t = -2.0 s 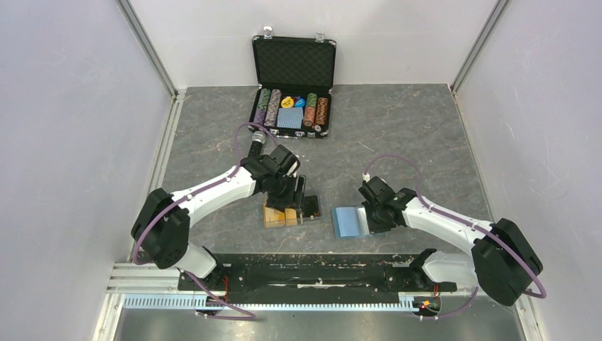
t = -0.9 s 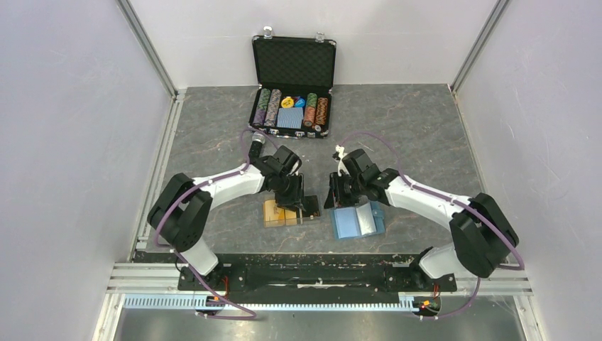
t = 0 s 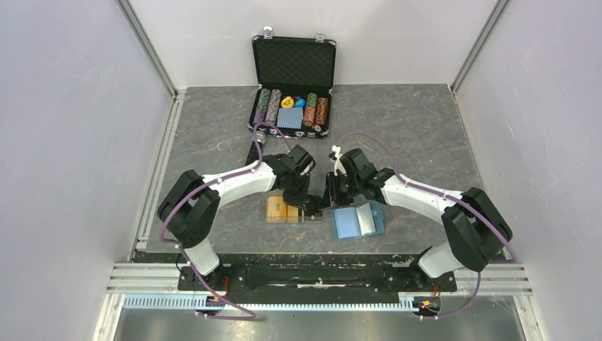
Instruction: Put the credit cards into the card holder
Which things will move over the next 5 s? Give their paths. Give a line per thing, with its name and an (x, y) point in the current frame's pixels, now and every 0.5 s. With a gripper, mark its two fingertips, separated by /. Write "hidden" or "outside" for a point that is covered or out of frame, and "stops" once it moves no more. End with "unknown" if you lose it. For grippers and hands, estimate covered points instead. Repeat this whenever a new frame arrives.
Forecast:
black credit card: (313, 204) (315, 204) (316, 201) (316, 189) (313, 196) (319, 194) (326, 197) (353, 209) (365, 217) (363, 221) (359, 222)
robot's left gripper: (306, 208)/(306, 208) (308, 208)/(308, 208) (316, 204)/(319, 204) (316, 197)/(316, 197) (309, 197)/(309, 197) (319, 195)/(319, 195) (317, 197)/(321, 195) (328, 213)/(335, 212) (341, 222)/(347, 223) (330, 229)/(334, 231) (328, 231)/(331, 232)
robot's right gripper: (320, 206)/(323, 206) (321, 208)/(324, 208) (321, 209)/(324, 208) (319, 202)/(327, 201) (323, 194)/(332, 193) (322, 196)/(323, 196) (325, 199)/(325, 199) (357, 209)/(357, 209) (368, 218)/(368, 218) (364, 221)/(364, 221) (360, 222)/(360, 222)

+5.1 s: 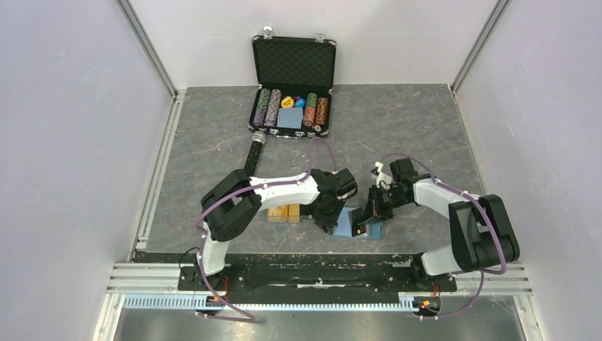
black credit card: (358, 222) (357, 219) (353, 222) (354, 221) (352, 222) (344, 222) stops
robot's left gripper: (328, 231)/(331, 232) (328, 231)/(330, 232) (328, 231)/(330, 232) (329, 232)/(330, 232) (329, 232)/(330, 232) (327, 233)/(328, 234) (330, 220)/(339, 223) (336, 215)/(345, 216) (333, 220)/(343, 221) stops
robot's right gripper: (359, 222)/(359, 222) (357, 219)/(357, 219) (353, 223)/(354, 223) (356, 217)/(366, 218) (354, 221)/(358, 222) (344, 221)/(347, 222) (345, 216)/(352, 216) (350, 218)/(352, 218) (351, 224)/(351, 224) stops

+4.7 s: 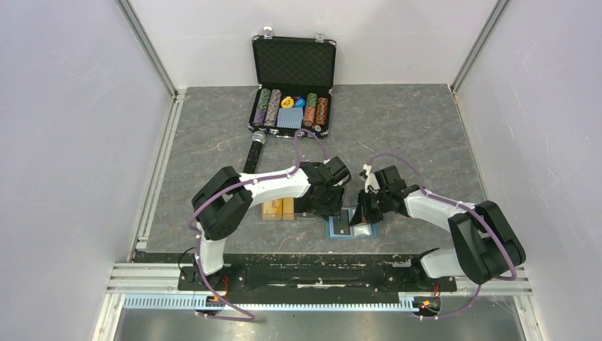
robot's left gripper: (329, 219)/(339, 220) (330, 218)/(341, 220) (333, 217)/(340, 219) (330, 217)/(338, 219) (332, 220)/(342, 223) (329, 220)/(340, 224) (334, 219)/(340, 221) (352, 219)/(359, 220) (353, 219)/(360, 221) (363, 218)/(372, 219) (355, 216)/(365, 218)
robot's right gripper: (351, 224)/(351, 224) (351, 224)/(351, 224) (351, 224)/(351, 224) (350, 224)/(350, 224) (350, 224)/(350, 224) (349, 224)/(349, 224) (349, 224)/(349, 224) (349, 225)/(349, 225) (355, 220)/(356, 220) (372, 214)/(375, 214) (362, 201)/(368, 200)

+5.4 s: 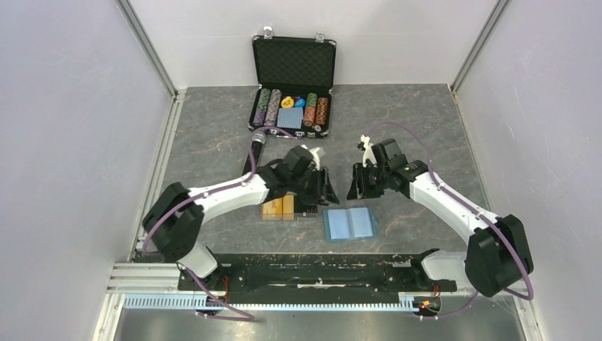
black credit card: (309, 203) (309, 203) (309, 203) (308, 202) (307, 200) (305, 196) (317, 190) (324, 188) (330, 192) (337, 200) (349, 213)
robot's left gripper: (329, 202)/(338, 201) (287, 205)/(297, 202) (290, 206)/(300, 204) (300, 206)/(300, 206) (302, 202)/(302, 202) (299, 197)/(299, 197) (311, 191)/(311, 191) (317, 189)/(317, 189) (316, 192)/(318, 191) (312, 205)/(316, 203) (325, 221)/(329, 221)
robot's right gripper: (348, 197)/(354, 197) (332, 201)/(338, 200) (334, 205)/(340, 204) (334, 205)/(341, 205) (335, 205)/(341, 205) (328, 200)/(344, 198) (328, 192)/(337, 194) (327, 188)/(328, 189) (327, 190)/(327, 190) (340, 200)/(340, 200) (351, 212)/(351, 212)

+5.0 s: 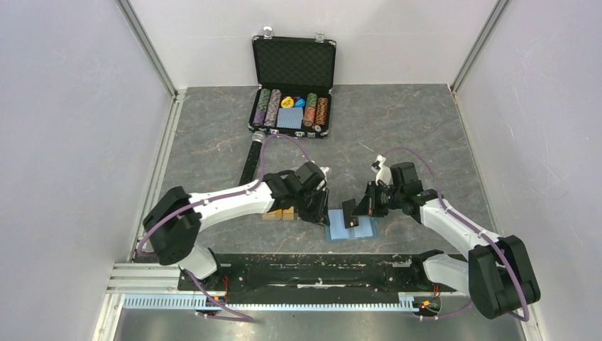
robot's left gripper: (325, 224)/(329, 224) (329, 231)/(331, 231) (324, 234)/(325, 234) (323, 235)/(323, 235) (323, 236)/(323, 236) (324, 236)/(324, 236) (324, 237)/(324, 237) (323, 236)/(325, 237) (327, 226)/(331, 227) (328, 232)/(328, 232) (328, 232)/(329, 233)

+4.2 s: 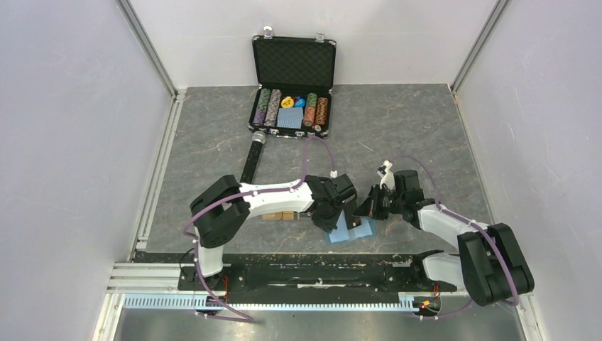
black credit card: (352, 215) (350, 218) (349, 222) (348, 225) (349, 224) (349, 225) (344, 227) (350, 227) stops
robot's left gripper: (329, 230)/(330, 230) (328, 232)/(328, 232) (328, 233)/(329, 233) (327, 233)/(329, 234) (318, 231)/(325, 234) (325, 234)/(328, 235) (328, 234)/(330, 235) (328, 226)/(335, 228) (320, 200)/(329, 200) (271, 197)/(285, 193) (262, 204)/(279, 202)
robot's right gripper: (353, 213)/(353, 213) (351, 220)/(351, 220) (351, 224)/(351, 224) (346, 226)/(346, 226) (340, 221)/(348, 222) (343, 223)/(351, 224) (337, 226)/(343, 227) (339, 226)/(357, 226) (345, 224)/(357, 223) (344, 219)/(363, 217) (334, 205)/(351, 202)

